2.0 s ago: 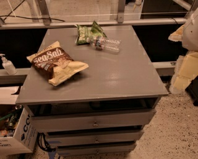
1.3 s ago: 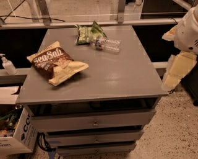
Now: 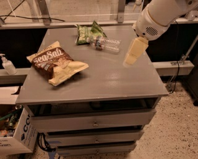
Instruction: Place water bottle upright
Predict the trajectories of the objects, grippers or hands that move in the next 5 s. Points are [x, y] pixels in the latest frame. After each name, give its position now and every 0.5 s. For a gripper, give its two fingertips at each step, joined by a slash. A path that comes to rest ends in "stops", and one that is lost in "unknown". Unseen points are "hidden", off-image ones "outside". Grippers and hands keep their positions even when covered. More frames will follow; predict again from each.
robot gripper: [126, 65]/[133, 27] [123, 66]/[132, 27] [115, 65]/[124, 30] [106, 63]/[112, 34] [99, 57]/[106, 30] [96, 53]/[103, 27] [92, 52]/[99, 27] [89, 51]/[95, 26] [87, 49]/[94, 26] [88, 51]/[94, 28] [88, 53]/[95, 31]

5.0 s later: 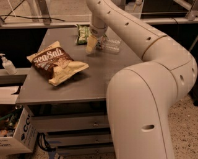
clear plastic water bottle: [105, 44] [104, 44] [104, 44] [103, 42] [101, 40] [99, 40] [100, 43] [104, 44] [106, 44] [107, 44] [111, 45]
robot gripper: [88, 53]/[95, 31] [89, 53]/[94, 33] [90, 50]/[94, 37] [89, 46]/[92, 34] [85, 43]/[89, 32] [83, 40]/[87, 30] [84, 39]/[88, 29] [89, 39]/[92, 29] [90, 37]/[94, 29] [93, 35]/[97, 28] [101, 35]/[104, 27]

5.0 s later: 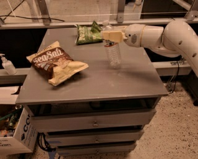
clear plastic water bottle: [111, 45] [116, 45] [119, 44] [119, 44] [119, 44] [119, 44] [120, 43] [111, 41] [106, 44] [109, 48] [110, 48]
robot gripper: [101, 35]/[104, 27] [108, 35]/[111, 28] [113, 34]/[116, 28] [113, 34]/[115, 28] [113, 35]/[116, 27] [113, 35]/[116, 28] [114, 36]/[116, 28] [117, 46]/[127, 28] [119, 51]/[130, 28] [118, 48]/[129, 23] [113, 42]/[126, 17]

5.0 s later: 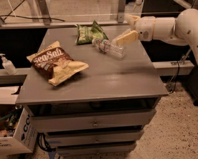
robot gripper: [113, 42]/[126, 17] [109, 41]/[124, 17] [105, 42]/[121, 17] [103, 43]/[118, 19] [103, 46]/[116, 22] [103, 50]/[114, 26] [104, 52]/[112, 29] [101, 54]/[109, 30] [96, 53]/[105, 30] [92, 52]/[102, 31] [91, 51]/[101, 31]

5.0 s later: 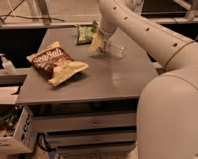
clear plastic water bottle: [110, 48] [110, 48] [111, 47] [112, 46] [110, 45] [107, 44] [103, 43] [98, 40] [99, 40] [103, 40] [110, 40]
robot gripper: [91, 51]/[101, 31] [92, 49]/[101, 33] [95, 47]/[102, 35] [98, 45]/[103, 36] [96, 44]/[101, 35] [93, 43]/[98, 34] [89, 41]/[93, 32] [85, 36]/[90, 28] [86, 35]/[90, 27] [93, 32]/[97, 26] [101, 30]/[104, 24]

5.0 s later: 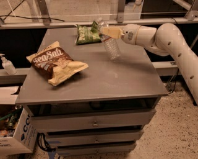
clear plastic water bottle: [110, 40] [115, 38] [119, 37] [123, 35] [127, 34] [127, 34] [127, 34] [127, 36] stops
robot gripper: [101, 30]/[104, 24] [109, 28]/[113, 23] [115, 27]/[120, 22] [120, 26]/[125, 21] [125, 25]/[131, 20] [127, 26]/[132, 22] [127, 28]/[133, 23] [127, 30]/[133, 24] stops

